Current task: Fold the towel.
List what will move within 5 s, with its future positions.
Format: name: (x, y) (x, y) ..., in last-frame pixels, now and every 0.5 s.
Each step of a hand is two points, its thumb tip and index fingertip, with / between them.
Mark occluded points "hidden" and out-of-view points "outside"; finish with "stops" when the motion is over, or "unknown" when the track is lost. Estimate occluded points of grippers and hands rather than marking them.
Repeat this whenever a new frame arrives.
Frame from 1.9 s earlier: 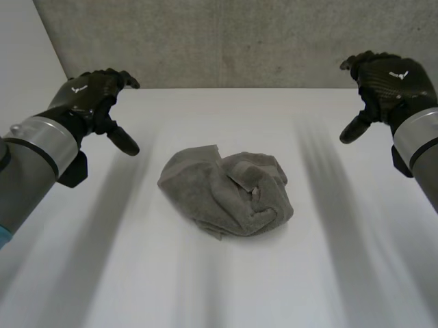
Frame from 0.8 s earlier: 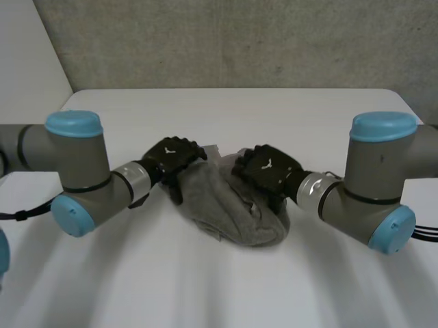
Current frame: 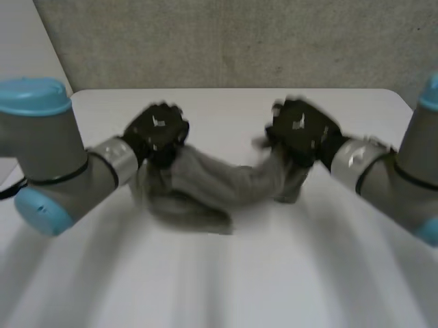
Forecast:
gray towel: (216, 184) (222, 101) (226, 199) (226, 199) (226, 199) (225, 199) (225, 200) (223, 203) (225, 208) (232, 214) (238, 219)
left robot hand: (172, 158)/(184, 140) (152, 105)/(162, 81) (146, 205)/(177, 165) (149, 186)/(174, 148) (159, 189)/(181, 159) (152, 196)/(170, 172) (145, 202)/(159, 185) (133, 219)/(146, 204) (122, 229)/(135, 214) (116, 218)/(127, 204) (112, 213)/(123, 200)
right robot hand: (291, 158)/(269, 139) (315, 106)/(300, 72) (313, 204)/(272, 149) (309, 211)/(268, 158) (307, 224)/(267, 174) (310, 226)/(268, 175) (313, 227)/(270, 177) (313, 219)/(276, 179) (318, 215)/(287, 186) (333, 227)/(299, 201) (346, 248)/(309, 221)

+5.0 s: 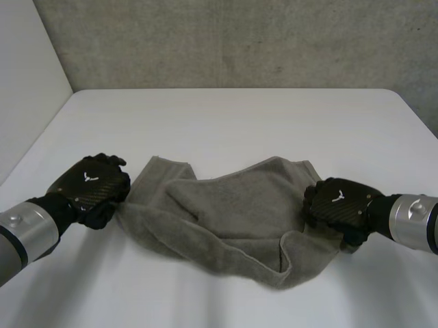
gray towel: (238, 219) (238, 220) (237, 219) (228, 167) (226, 162) (226, 169) (225, 171) (225, 173) (224, 174) stops
left robot hand: (112, 213)/(123, 200) (115, 220)/(125, 207) (111, 221)/(120, 208) (109, 122)/(119, 107) (117, 151)/(127, 133) (124, 195)/(137, 174) (128, 207)/(147, 181) (133, 218)/(156, 189) (115, 234)/(143, 202) (119, 223)/(146, 192) (123, 212)/(145, 186)
right robot hand: (346, 248)/(309, 221) (322, 257)/(274, 218) (317, 246)/(291, 227) (318, 124)/(302, 104) (318, 156)/(297, 134) (318, 204)/(292, 181) (317, 208)/(293, 187) (317, 212)/(294, 192) (318, 212)/(296, 192) stops

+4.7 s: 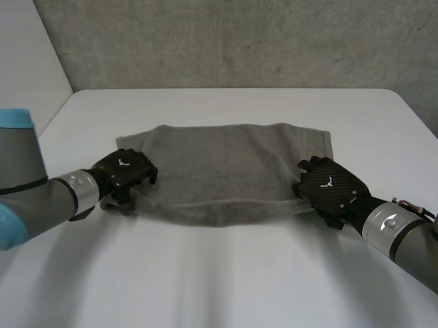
gray towel: (223, 175) (222, 176) (220, 177) (220, 170) (225, 125) (228, 96) (225, 131) (224, 159) (226, 167) (226, 162) (225, 157)
left robot hand: (129, 211)/(153, 182) (119, 213)/(140, 189) (110, 214)/(127, 196) (101, 198)/(115, 185) (95, 113)/(106, 97) (94, 67)/(103, 49) (103, 149)/(112, 134) (98, 179)/(106, 166) (95, 184)/(104, 172) (92, 179)/(101, 165) (77, 158)/(85, 140)
right robot hand: (319, 212)/(297, 192) (320, 212)/(298, 193) (320, 212)/(299, 193) (324, 195)/(303, 176) (340, 112)/(319, 90) (347, 64)/(327, 40) (327, 152)/(307, 130) (332, 203)/(313, 181) (340, 213)/(324, 190) (354, 194)/(339, 174) (383, 150)/(371, 130)

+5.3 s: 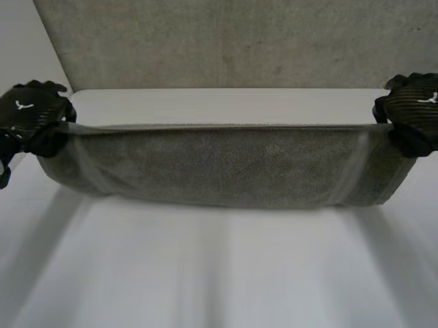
gray towel: (226, 166) (221, 185) (221, 189) (221, 190) (226, 190) (250, 192) (259, 197) (249, 199) (239, 202) (233, 204) (229, 201)
left robot hand: (63, 141)/(70, 122) (102, 161)/(110, 145) (112, 182)/(131, 143) (101, 187)/(125, 137) (104, 208)/(129, 153) (101, 206)/(126, 150) (103, 205)/(128, 148) (127, 219)/(156, 163) (150, 233)/(185, 178) (162, 247)/(195, 204) (169, 201)/(192, 175)
right robot hand: (392, 138)/(378, 118) (344, 154)/(331, 135) (345, 165)/(327, 137) (368, 182)/(339, 126) (367, 225)/(344, 193) (380, 190)/(360, 166) (326, 144)/(300, 115) (322, 180)/(293, 140) (317, 217)/(286, 165) (311, 242)/(278, 185) (303, 244)/(269, 188)

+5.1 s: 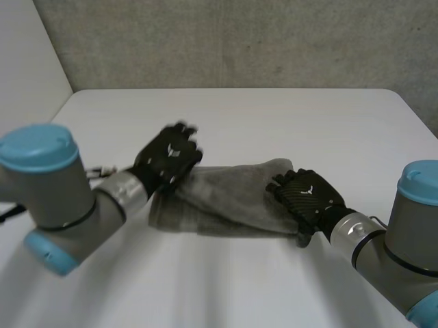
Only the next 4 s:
gray towel: (229, 200) (229, 200) (229, 202) (230, 202) (232, 204) (232, 204) (240, 204) (234, 208) (224, 213)
left robot hand: (171, 189)/(192, 166) (166, 210)/(185, 190) (163, 231)/(185, 207) (138, 220)/(160, 190) (114, 202)/(131, 174) (127, 206)/(144, 175) (129, 206)/(146, 175) (128, 199)/(145, 167) (128, 191)/(145, 158)
right robot hand: (301, 245)/(268, 189) (303, 243)/(270, 187) (303, 242)/(277, 202) (315, 237)/(292, 207) (336, 231)/(310, 198) (317, 244)/(295, 211) (325, 226)/(308, 202) (275, 236)/(254, 211) (208, 256)/(182, 226)

